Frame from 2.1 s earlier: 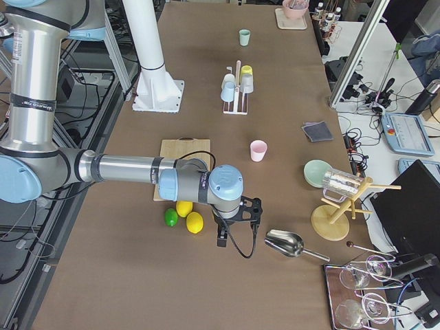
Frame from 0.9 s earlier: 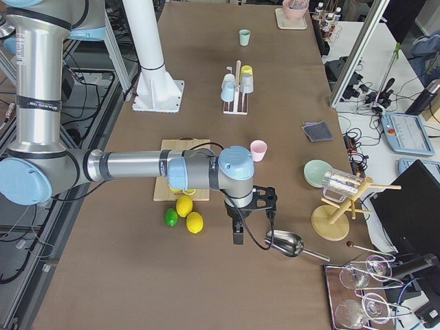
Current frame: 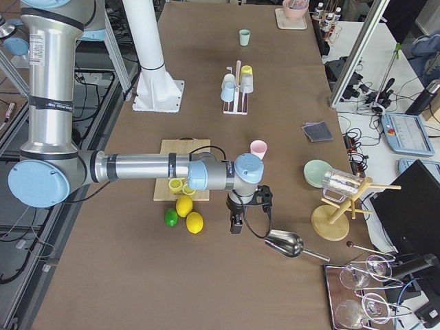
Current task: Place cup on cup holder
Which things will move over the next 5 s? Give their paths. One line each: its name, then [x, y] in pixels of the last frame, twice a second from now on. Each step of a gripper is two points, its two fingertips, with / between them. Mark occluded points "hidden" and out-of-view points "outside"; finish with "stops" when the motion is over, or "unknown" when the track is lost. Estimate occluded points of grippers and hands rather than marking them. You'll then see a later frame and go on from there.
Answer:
robot's left gripper: outside/[239, 6] outside/[240, 6] outside/[240, 6] outside/[240, 6] outside/[240, 6] outside/[240, 6] outside/[240, 6] outside/[240, 6] outside/[241, 6] outside/[253, 5] [259, 6]/[258, 13]
robot's right gripper: [232, 208]/[233, 230] [234, 198]/[237, 219] [236, 197]/[240, 218] [242, 191]/[247, 210] [253, 166]/[260, 183] [255, 147]/[264, 162] [265, 138]/[275, 151] [268, 129]/[281, 140] [260, 129]/[274, 137] [255, 137]/[270, 143] [254, 139]/[270, 145]

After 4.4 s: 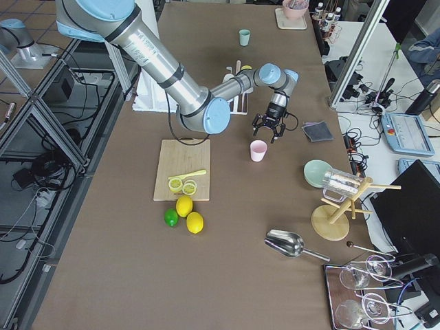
robot's left gripper: outside/[252, 5] [258, 5]/[257, 12] [261, 14]/[262, 21] [258, 25]/[259, 32] [256, 32]/[256, 39] [254, 35]/[254, 42] [250, 39]/[250, 46] [247, 38]/[246, 45] [246, 38]/[245, 44] stops
robot's right gripper: [255, 135]/[271, 143] [254, 139]/[270, 145] [250, 140]/[267, 145] [249, 143]/[265, 147] [249, 144]/[266, 149] [251, 145]/[269, 150] [250, 144]/[268, 148] [248, 145]/[265, 150] [248, 146]/[265, 151] [246, 149]/[263, 154] [245, 151]/[263, 155]

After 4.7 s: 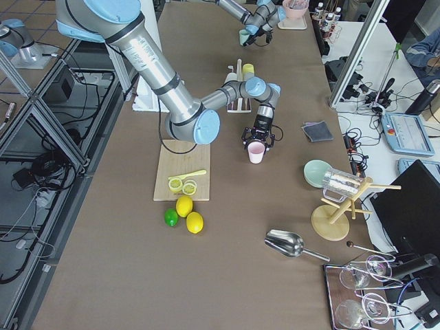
mint green cup: [244, 37] [244, 34] [243, 31] [243, 27] [247, 17] [251, 6] [257, 6] [262, 8] [268, 10] [267, 17] [263, 24]
robot's left gripper: [245, 40]/[243, 46] [243, 39]/[242, 46] [242, 41]/[240, 46] [242, 33]/[240, 38] [248, 24]/[246, 28] [256, 10]/[252, 17] [259, 4]/[255, 11] [264, 4]/[259, 11] [271, 10]/[265, 16] [272, 20]/[264, 25] [270, 27]/[261, 31]

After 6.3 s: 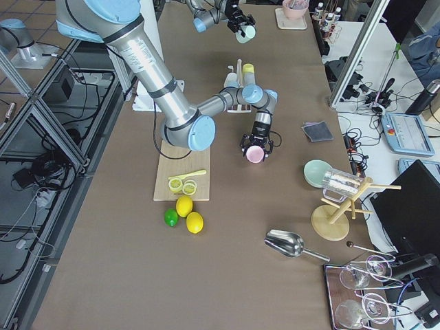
pink cup: [255, 153] [254, 154] [254, 154] [256, 155] [261, 150] [266, 144] [272, 138] [273, 135] [274, 131] [277, 123] [280, 107]
mint green cup: [245, 34] [237, 40] [229, 46] [229, 51] [229, 54] [230, 56] [230, 59] [232, 60] stops
robot's left gripper: [257, 32]/[248, 36] [242, 40]/[233, 45] [238, 46]/[229, 52] [238, 50]/[229, 55] [237, 54]/[229, 60] [238, 57]/[229, 63] [239, 58]/[230, 64] [241, 60]/[232, 66] stops
robot's right gripper: [245, 157]/[262, 162] [244, 158]/[261, 163] [244, 159]/[260, 163] [247, 160]/[260, 164] [254, 157]/[268, 161] [259, 148]/[273, 152] [265, 141]/[278, 147] [266, 136]/[280, 142] [268, 134]/[281, 138] [271, 127]/[284, 130] [275, 111]/[288, 115]

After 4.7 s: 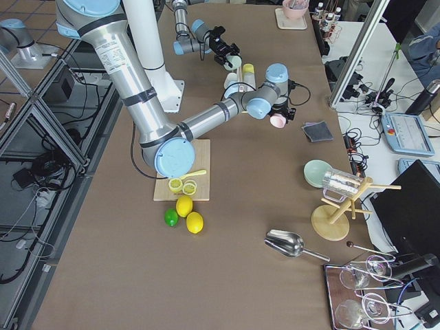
pink cup: [278, 119] [281, 98] [278, 82] [271, 70] [263, 66] [257, 69] [255, 74] [255, 76] [255, 77] [254, 81] [252, 86]
mint green cup: [232, 62] [232, 62] [232, 65] [230, 70] stops
robot's left gripper: [242, 62]/[233, 68] [241, 61]/[233, 68] [241, 62]/[232, 68] [240, 62]/[231, 68] [241, 60]/[229, 68] [245, 53]/[234, 62] [261, 37]/[251, 48] [271, 30]/[264, 43] [278, 30]/[271, 44] [282, 25]/[274, 36] [277, 19]/[270, 29]
robot's right gripper: [273, 121]/[286, 124] [277, 101]/[290, 105] [271, 80]/[284, 85] [263, 66]/[276, 69] [255, 62]/[267, 65] [252, 69]/[263, 73] [250, 73]/[262, 77] [251, 74]/[262, 78] stops

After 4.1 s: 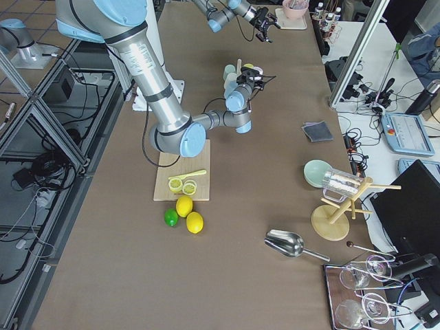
pink cup: [255, 77] [253, 82] [251, 87] stops
robot's left gripper: [280, 30]/[272, 43] [281, 22]/[273, 33] [276, 17]/[269, 28] [272, 9]/[268, 19] [263, 6]/[260, 14] outside/[250, 7] outside/[246, 7] outside/[243, 5] outside/[238, 1] outside/[238, 0] outside
robot's right gripper: [251, 75]/[262, 79] [248, 75]/[263, 80] [249, 76]/[264, 80] [257, 74]/[273, 78] [269, 67]/[286, 72] [271, 77]/[288, 83] [268, 113]/[284, 122] [255, 155]/[269, 166] [252, 176]/[264, 191] [247, 198]/[253, 219] [242, 214]/[237, 237]

